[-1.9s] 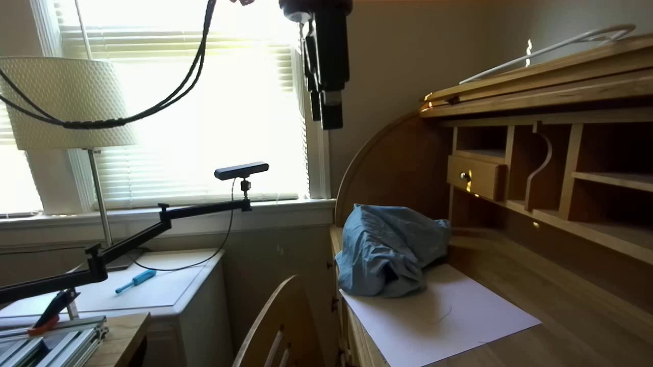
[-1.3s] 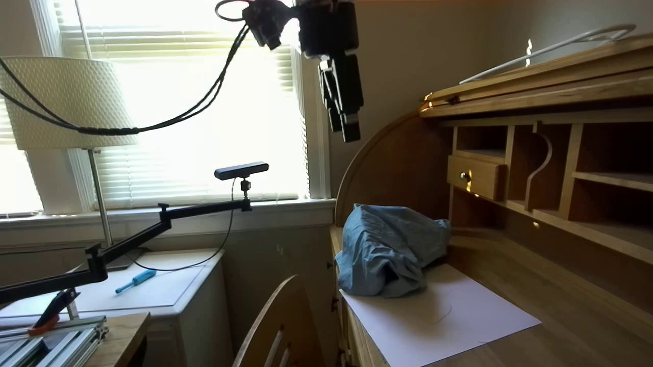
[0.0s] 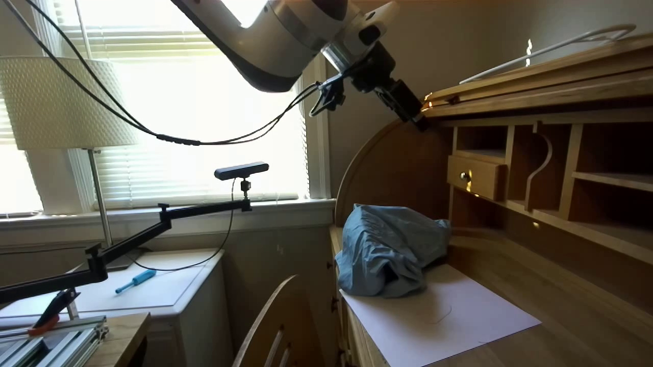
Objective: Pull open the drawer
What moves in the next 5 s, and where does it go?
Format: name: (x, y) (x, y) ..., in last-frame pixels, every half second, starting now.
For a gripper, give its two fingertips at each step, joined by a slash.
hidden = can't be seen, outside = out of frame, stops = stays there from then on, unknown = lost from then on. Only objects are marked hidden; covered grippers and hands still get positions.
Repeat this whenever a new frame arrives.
gripper: (426, 128)/(410, 120) (400, 145)/(392, 134) (412, 146)/(401, 137) (412, 147)/(400, 137) (420, 155)/(407, 145) (440, 159)/(425, 151) (446, 165)/(431, 158) (456, 168)/(441, 161) (458, 173)/(444, 166) (464, 171)/(449, 164) (465, 172)/(457, 169)

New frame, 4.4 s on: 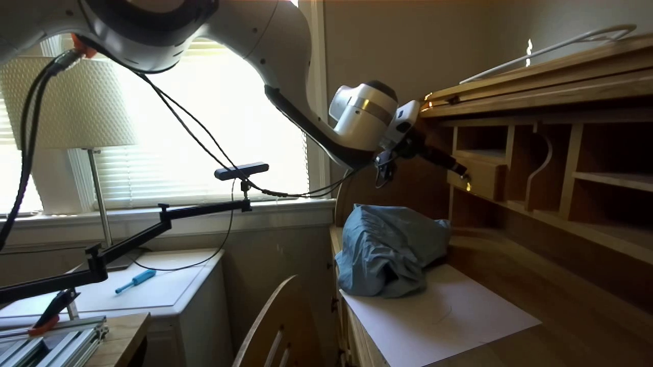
gripper: (463, 171)/(448, 164) (465, 172)/(455, 167) (465, 174)/(459, 172) (466, 176)/(459, 173) (466, 177)/(460, 173) (464, 176)/(460, 173) (464, 176)/(460, 173) (461, 176)/(461, 176) (461, 176)/(461, 176) (450, 175)/(450, 175) (454, 175)/(448, 172)

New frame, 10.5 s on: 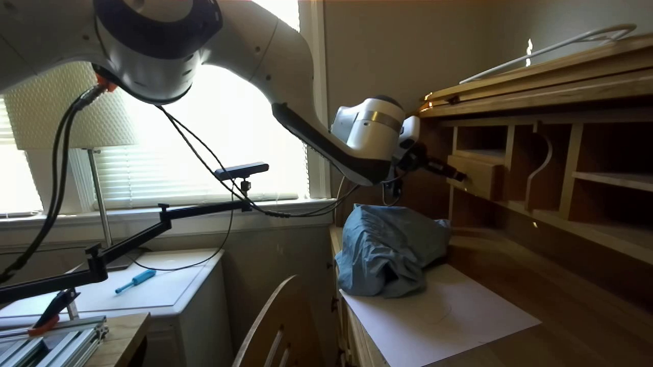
gripper: (461, 177)/(456, 175) (458, 177)/(454, 175) (443, 170)/(438, 169) (431, 170)/(426, 168) (435, 165)/(423, 161) (437, 166)/(423, 161) (440, 165)/(425, 160) (442, 170)/(427, 165) (446, 178)/(432, 172) (453, 176)/(438, 169) (457, 180)/(444, 174)

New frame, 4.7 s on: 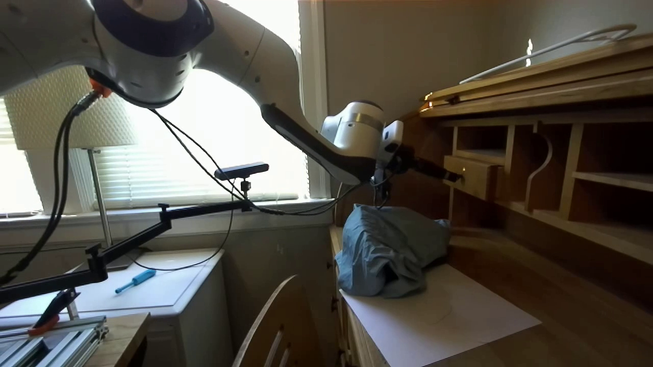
gripper: (455, 177)/(439, 171) (458, 180)/(448, 175) (462, 181)/(457, 179) (461, 181)/(457, 179) stops

